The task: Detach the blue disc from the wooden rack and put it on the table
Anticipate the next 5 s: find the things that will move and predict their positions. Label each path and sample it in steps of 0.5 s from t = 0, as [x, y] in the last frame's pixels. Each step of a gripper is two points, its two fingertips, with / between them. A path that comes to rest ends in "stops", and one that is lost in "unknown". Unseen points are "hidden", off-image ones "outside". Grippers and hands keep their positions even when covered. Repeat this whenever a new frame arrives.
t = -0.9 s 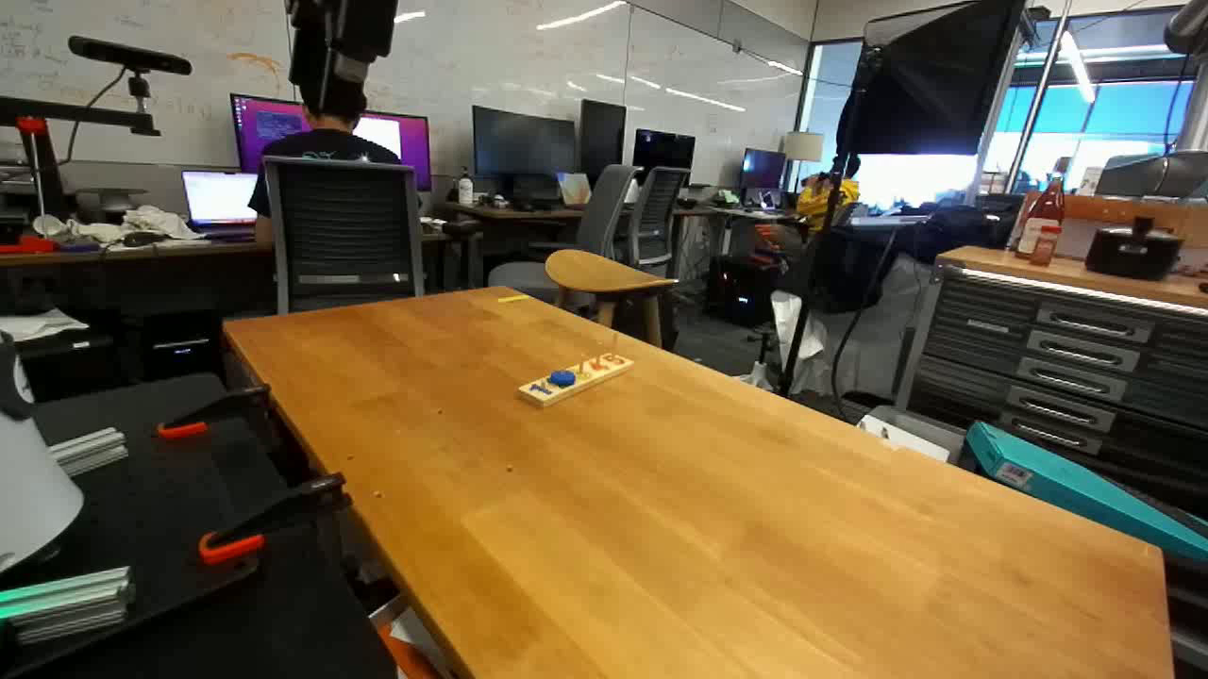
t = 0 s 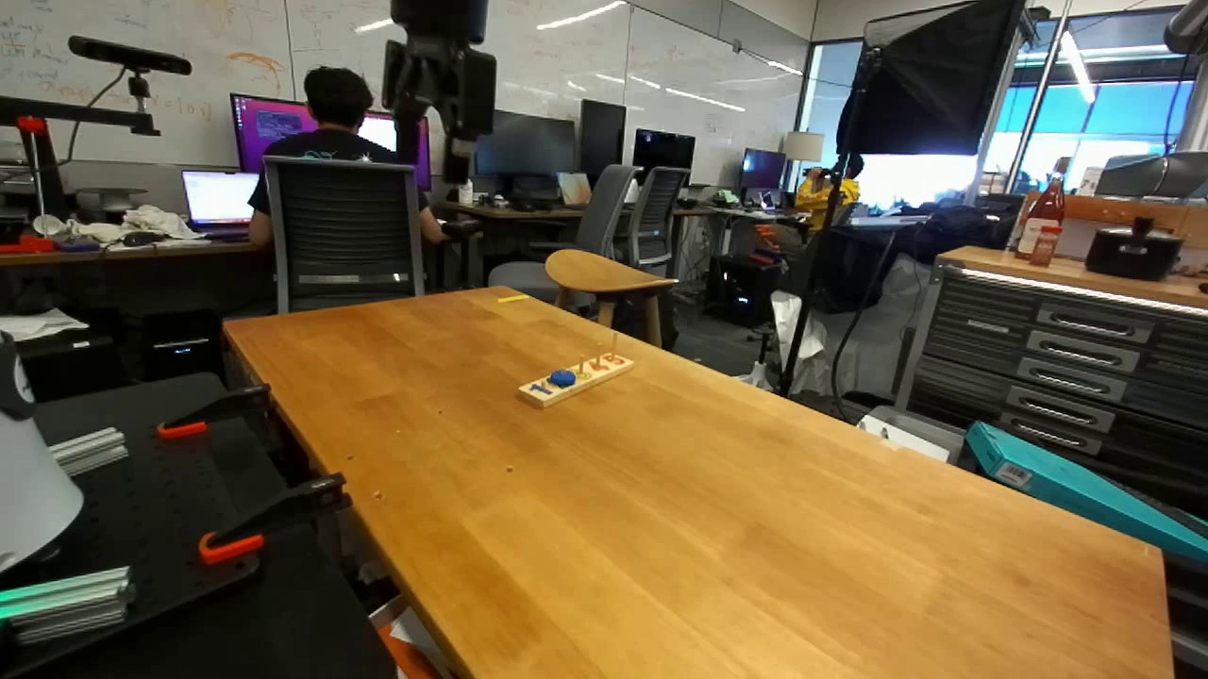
blue disc: [561, 377] [561, 377] [561, 377] [561, 377] [561, 377] [565, 379] [571, 367] [580, 345] [588, 331] [599, 367] [610, 403]
gripper: [451, 183]/[405, 164] [534, 264]/[489, 250] [569, 323]/[529, 307] [577, 363]/[537, 345] [582, 379]/[542, 362] [584, 387]/[551, 373] [576, 381]/[557, 374] [575, 367]/[556, 360] [605, 335]/[587, 328] [635, 385]/[615, 376] [625, 409]/[595, 393]

